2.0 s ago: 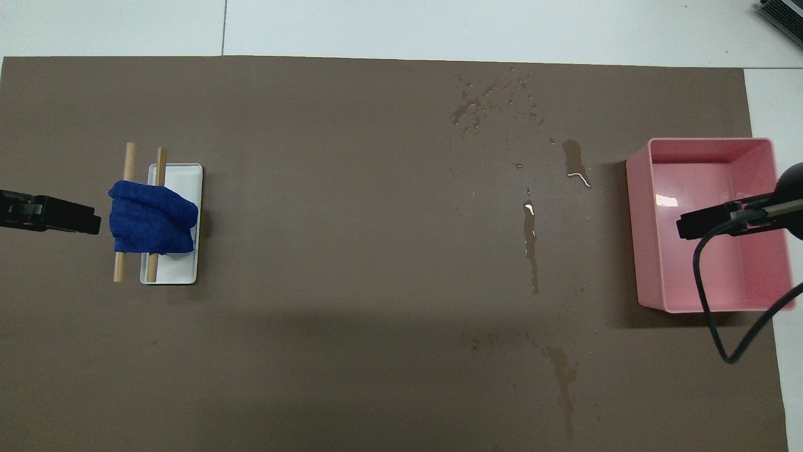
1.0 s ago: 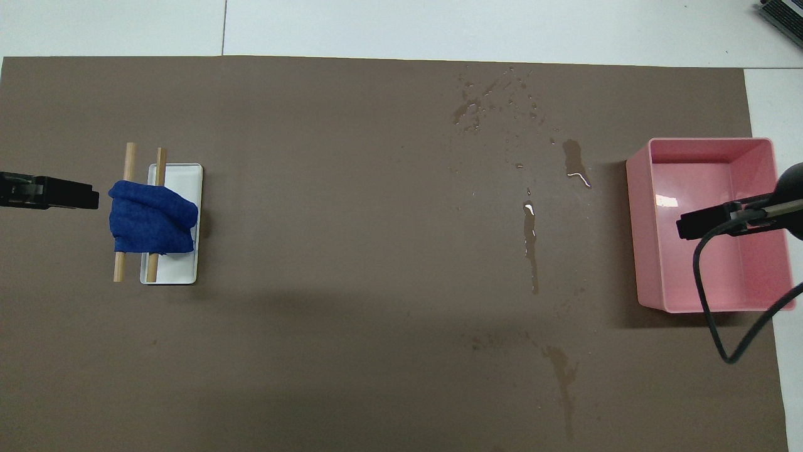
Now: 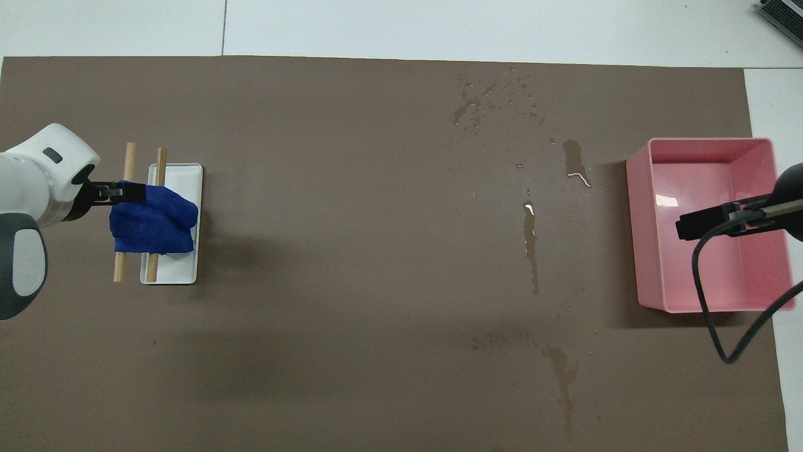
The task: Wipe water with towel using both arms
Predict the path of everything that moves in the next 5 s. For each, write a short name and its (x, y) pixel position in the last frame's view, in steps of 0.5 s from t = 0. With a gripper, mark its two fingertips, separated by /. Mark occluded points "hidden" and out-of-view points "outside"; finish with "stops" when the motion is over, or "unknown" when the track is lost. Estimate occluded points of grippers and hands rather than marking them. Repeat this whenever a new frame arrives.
blue towel: (153, 218) (153, 218) (153, 218) (152, 216) (150, 214) (157, 209) (250, 202) (354, 217) (422, 218) (454, 222) (503, 248)
robot's left gripper: (136, 192)/(81, 195) (143, 199)/(101, 202) (137, 199)/(106, 201) (123, 197)/(113, 197) (120, 196)/(114, 196) (132, 184)/(126, 186) (218, 179)/(215, 184) (327, 192)/(326, 198) (394, 195)/(395, 202) (424, 200)/(425, 207) (475, 227)/(477, 235)
robot's right gripper: (754, 219)/(682, 230) (754, 219)/(681, 231) (754, 219)/(681, 231) (754, 219)/(681, 231) (754, 220)/(681, 231) (754, 220)/(681, 232) (753, 222)/(680, 233) (696, 243)/(635, 232) (617, 259)/(579, 212) (557, 260)/(537, 197) (519, 257)/(506, 193)

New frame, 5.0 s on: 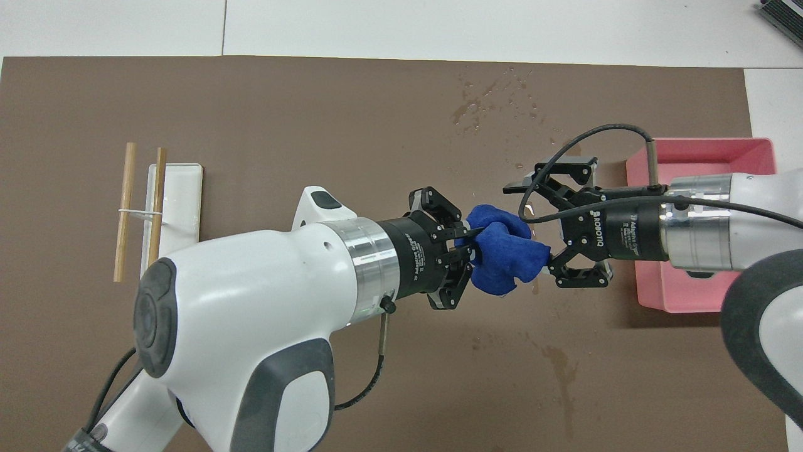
blue towel: (506, 250) (517, 250) (515, 253) (508, 265) (564, 275) (572, 273) (556, 272) (539, 272) (534, 259) (537, 239) (551, 216)
robot's left gripper: (478, 230)/(479, 237) (501, 243)/(503, 251) (506, 237)/(507, 244) (481, 208)/(486, 243) (370, 133)/(365, 200) (241, 125)/(211, 172) (177, 189)/(115, 195) (123, 215)/(57, 213) (100, 219)/(32, 215) (104, 222)/(35, 217) (109, 225)/(40, 218)
robot's right gripper: (520, 256)/(506, 193) (510, 245)/(501, 207) (506, 231)/(502, 221) (514, 249)/(509, 242) (561, 270)/(553, 268) (575, 269)/(567, 270) (552, 276)/(545, 276) (532, 258)/(525, 258) (524, 241)/(517, 241) (523, 205)/(516, 205) (554, 174)/(547, 176)

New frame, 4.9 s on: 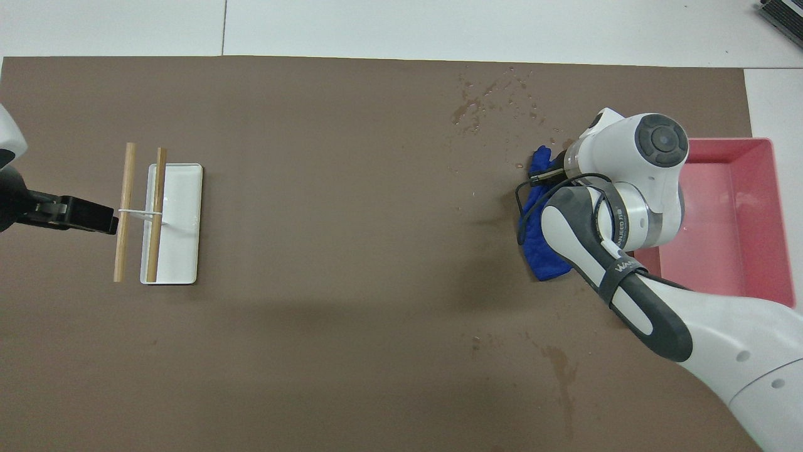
blue towel: (548, 218) (561, 207) (556, 212) (550, 229) (543, 251) (552, 275) (611, 295) (722, 277) (742, 231) (692, 234) (681, 237)
robot's right gripper: (548, 178)/(541, 180) (573, 167)/(566, 170) (554, 176)/(548, 177) (534, 200)/(528, 200) (527, 226)/(520, 225) (538, 272)/(531, 272) (609, 290)/(601, 290) (739, 277)/(729, 279) (764, 220)/(755, 224) (758, 210)/(736, 220) (792, 175)/(734, 202)

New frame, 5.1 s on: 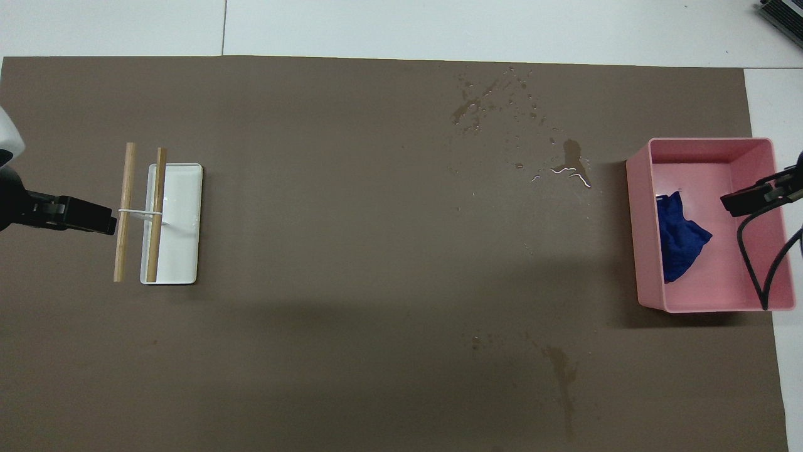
robot's right gripper: (791, 175)/(730, 202) (800, 185)/(734, 213) (783, 185)/(718, 215) (783, 186)/(717, 216) (771, 191)/(703, 218) (736, 202)/(668, 215) (722, 212)/(654, 223) (728, 207)/(660, 214) (747, 210)/(678, 213) stops

